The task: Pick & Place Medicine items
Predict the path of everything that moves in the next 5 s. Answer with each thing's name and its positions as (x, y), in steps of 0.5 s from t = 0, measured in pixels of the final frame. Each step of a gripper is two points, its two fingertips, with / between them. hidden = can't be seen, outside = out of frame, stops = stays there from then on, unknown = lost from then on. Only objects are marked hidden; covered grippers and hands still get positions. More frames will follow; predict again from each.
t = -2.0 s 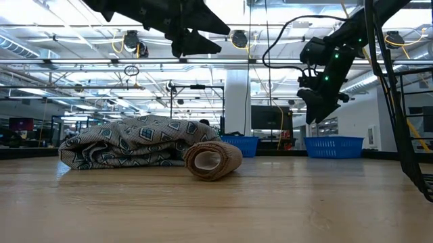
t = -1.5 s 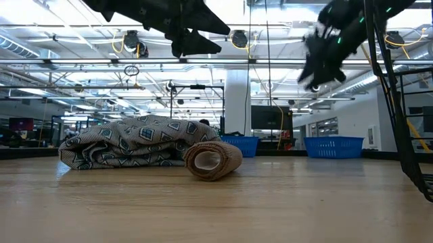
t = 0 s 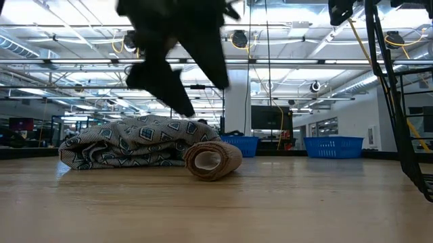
brown bandage roll: (213, 161) (214, 161) (206, 158) (208, 65) (214, 39) (223, 101) (228, 125) (233, 129) (237, 132) stops
robot's left gripper: (196, 118)/(226, 90) (200, 183)/(241, 177) (201, 186)/(222, 185) (240, 48)/(246, 37) (225, 22)/(229, 24) (231, 107)/(232, 109) (239, 121)/(240, 124) (236, 119)/(238, 125) (228, 114)/(233, 121) (199, 51)/(200, 44) (150, 73)/(153, 63)
robot's right gripper: outside outside outside outside outside/(304, 2) (301, 3)/(297, 13) (293, 14)/(292, 21) (292, 15)/(292, 23) (292, 16)/(292, 23) (292, 17)/(292, 24) (290, 20)/(290, 27)

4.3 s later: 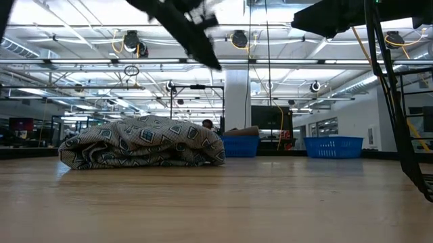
folded patterned cloth: (143, 144) (143, 144) (143, 144) (142, 144) (140, 145) (138, 145) (134, 143) stops
robot's left gripper: (218, 72)/(222, 74) (171, 56)/(171, 45) (126, 93)/(129, 81) (86, 140)/(92, 131) (82, 159)/(86, 156) (88, 156)/(92, 154) (118, 133)/(122, 130) (129, 122)/(133, 117) (74, 119)/(85, 112) (72, 158)/(93, 140) (109, 156)/(129, 129)
robot's right gripper: (292, 17)/(292, 24) (292, 17)/(292, 24) (255, 41)/(257, 49) (212, 111)/(217, 115) (193, 103)/(200, 117) (182, 117)/(195, 141) (161, 120)/(172, 147) (163, 126)/(175, 150) (164, 127)/(175, 150) (164, 126)/(174, 149) (159, 119)/(168, 143)

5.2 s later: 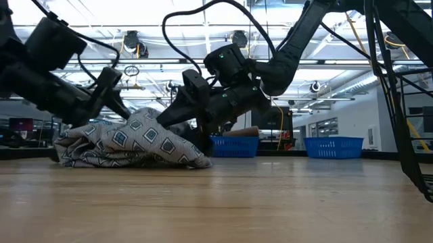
folded patterned cloth: (133, 141) (139, 140) (152, 92) (158, 55) (161, 42) (162, 39) (152, 36) (143, 34) (143, 38) (143, 42) (144, 45)
robot's left gripper: (124, 152)/(141, 126) (141, 129)/(145, 121) (152, 62)/(152, 59) (138, 13)/(136, 10) (136, 11)/(135, 8) (138, 15)/(136, 12) outside outside (131, 9)/(129, 6) (133, 10)/(131, 7) (141, 6)/(139, 4)
robot's right gripper: (159, 119)/(168, 143) (161, 121)/(170, 144) (182, 98)/(188, 123) (201, 55)/(206, 76) (211, 20)/(214, 40) (186, 29)/(195, 50) (159, 28)/(167, 49) outside/(162, 20) (156, 3)/(157, 24) outside/(157, 17) (153, 8)/(155, 21)

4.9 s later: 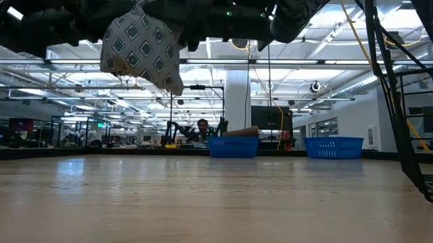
folded patterned cloth: (143, 45) (145, 45) (180, 39) hidden (417, 7) (424, 13) (427, 25) (427, 24) (416, 31) (407, 42) (406, 56)
robot's left gripper: (141, 9)/(139, 7) (146, 12)/(139, 2) (126, 7)/outside (129, 32)/(130, 25) (132, 35)/(133, 29) stops
robot's right gripper: (152, 9)/(156, 25) (154, 15)/(154, 18) (178, 18)/(178, 21) outside outside outside outside outside outside outside outside

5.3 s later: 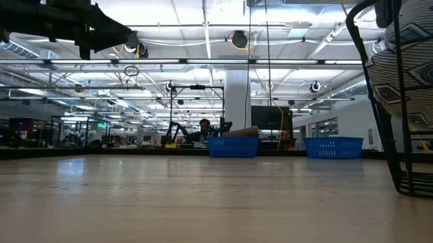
folded patterned cloth: (406, 64) (402, 65) (393, 71) (387, 82) (391, 90) (397, 98) (398, 93) (396, 89) stops
black wire basket: (400, 98) (396, 98) (391, 97) (391, 97) (392, 97) stops
robot's left gripper: (131, 38)/(133, 32) (131, 40)/(133, 34) (131, 41)/(133, 35) (131, 41)/(133, 35) (131, 42)/(133, 36) (131, 43)/(133, 37) (131, 43)/(133, 37) (131, 43)/(133, 37) (109, 55)/(110, 49) (113, 72)/(114, 66) (113, 72)/(114, 66)
robot's right gripper: outside outside/(394, 13) outside outside (408, 3)/(406, 5) (429, 88)/(428, 88) outside outside outside outside (315, 44)/(315, 45)

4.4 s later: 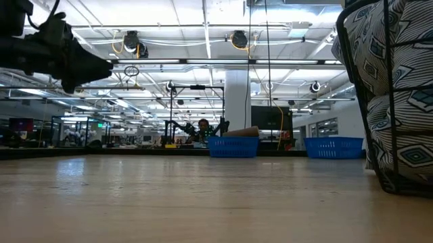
robot's right gripper: outside (315, 37)/(315, 37) (318, 59)/(318, 59) (329, 69)/(329, 69) (329, 74)/(329, 74) stops

